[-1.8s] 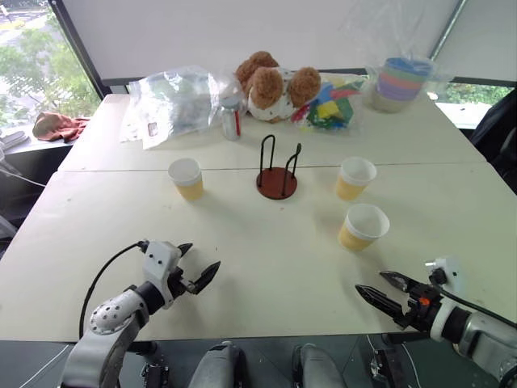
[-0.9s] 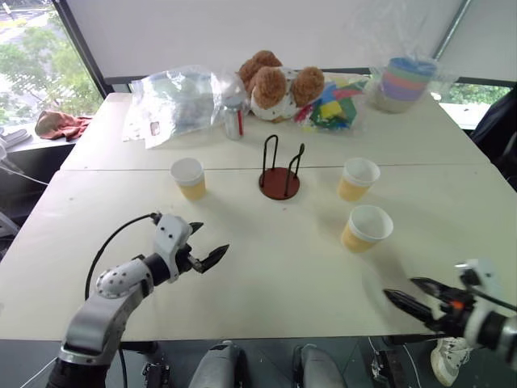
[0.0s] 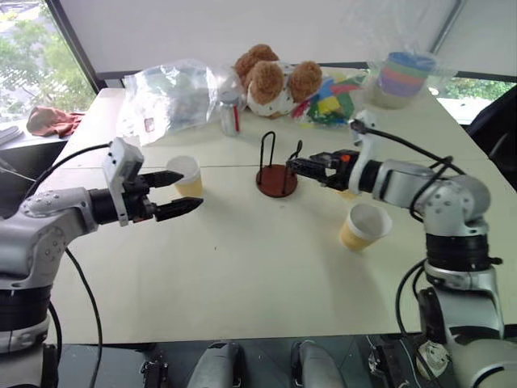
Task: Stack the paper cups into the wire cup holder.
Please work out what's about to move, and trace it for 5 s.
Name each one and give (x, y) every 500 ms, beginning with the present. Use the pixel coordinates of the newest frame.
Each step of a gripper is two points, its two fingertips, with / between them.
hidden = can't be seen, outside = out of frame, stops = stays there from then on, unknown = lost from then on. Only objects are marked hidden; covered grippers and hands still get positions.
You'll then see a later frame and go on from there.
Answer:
wire cup holder with wooden base: (277, 170) (271, 169) (258, 167) (258, 192) (260, 206) (262, 206) (261, 206) stops
yellow and white paper cup: (364, 226) (357, 224) (357, 224) (357, 224) (358, 224) (360, 225) (358, 217) (311, 177) (267, 177) (259, 195) (258, 197)
left gripper: (184, 175)/(204, 200) (190, 177)/(211, 200) (186, 174)/(208, 196) (195, 180)/(214, 204) (206, 189)/(220, 218) (219, 201)/(226, 237) (223, 206)/(228, 243) (209, 201)/(217, 236) (205, 200)/(215, 233) (207, 196)/(217, 230) (208, 188)/(217, 221)
right gripper: (294, 158)/(285, 164) (278, 162)/(271, 166) (270, 160)/(263, 164) (270, 181)/(261, 194) (295, 195)/(286, 219) (343, 206)/(334, 234) (356, 217)/(349, 230) (315, 180)/(306, 192) (271, 165)/(271, 183) (303, 147)/(305, 170) (342, 152)/(339, 174)

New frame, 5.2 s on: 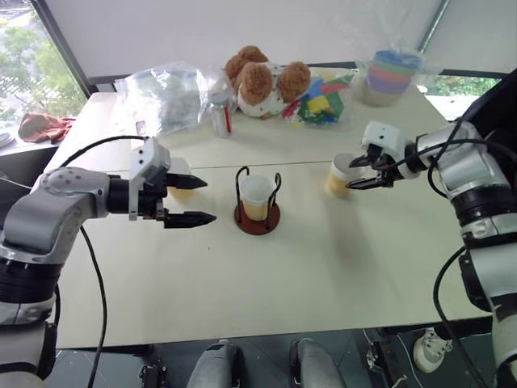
yellow and white paper cup: (346, 174) (343, 153) (306, 136) (269, 159) (260, 174) (260, 185) (261, 189) (263, 192) stops
yellow and white paper cup: (177, 178) (174, 178) (173, 178) (176, 178) (176, 178) (177, 178) (179, 177) (182, 176) (185, 168) (267, 126) (269, 148)
left gripper: (208, 184)/(217, 217) (206, 188)/(215, 221) (202, 191)/(213, 223) (202, 193)/(213, 224) (203, 192)/(214, 223) (197, 183)/(206, 214) (188, 168)/(194, 200) (182, 160)/(183, 192) (189, 175)/(192, 180) (261, 124)/(267, 142) (262, 148)/(266, 164)
right gripper: (348, 166)/(345, 186) (346, 154)/(342, 163) (314, 138)/(310, 148) (279, 159)/(276, 171) (264, 160)/(277, 193) (276, 162)/(286, 199) (303, 167)/(298, 200) (330, 175)/(310, 204) (328, 181)/(312, 213) (363, 209)/(347, 242) (374, 207)/(352, 238)

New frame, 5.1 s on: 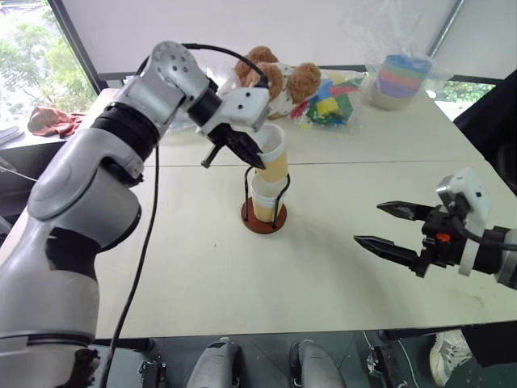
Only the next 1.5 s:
yellow and white paper cup: (269, 153) (267, 156) (266, 175) (262, 188)
left gripper: (263, 153)/(266, 169) (262, 153)/(263, 172) (265, 126)/(264, 151) (263, 75)/(265, 108)
right gripper: (376, 206)/(353, 237) (374, 202)/(351, 233) (374, 194)/(348, 220) (376, 182)/(349, 203)

